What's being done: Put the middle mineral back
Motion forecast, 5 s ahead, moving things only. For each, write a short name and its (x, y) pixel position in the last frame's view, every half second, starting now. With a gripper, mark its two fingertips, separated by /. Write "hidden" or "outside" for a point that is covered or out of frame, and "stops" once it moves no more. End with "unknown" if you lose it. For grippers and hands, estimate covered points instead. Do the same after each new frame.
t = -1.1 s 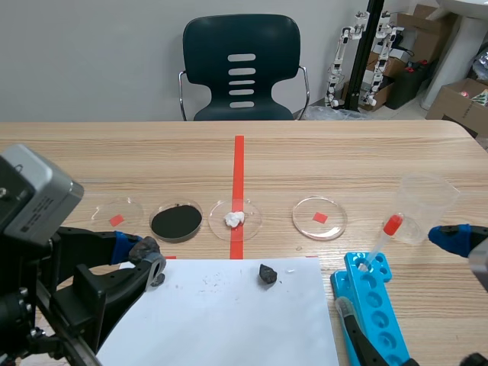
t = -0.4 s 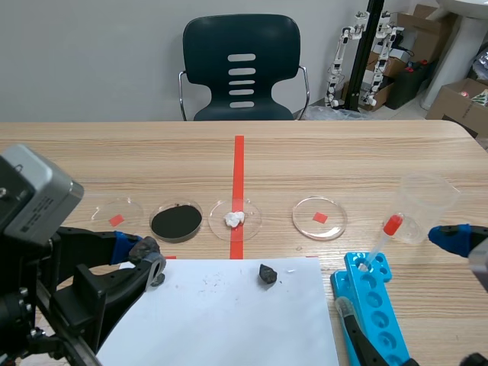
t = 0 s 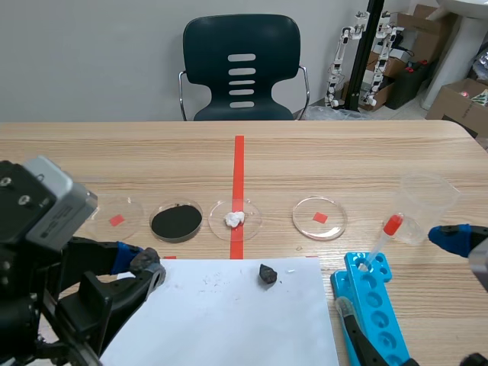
dark gray mineral: (145, 262) (188, 255) hidden hidden hidden hidden (204, 281) stops
robot's left gripper: (142, 258)/(152, 266) (182, 253)/(193, 259) (219, 252)/(229, 254) (208, 263)/(218, 265) (202, 275)/(212, 277) (195, 275)/(213, 278) (181, 253)/(239, 265) (178, 221)/(239, 234) stops

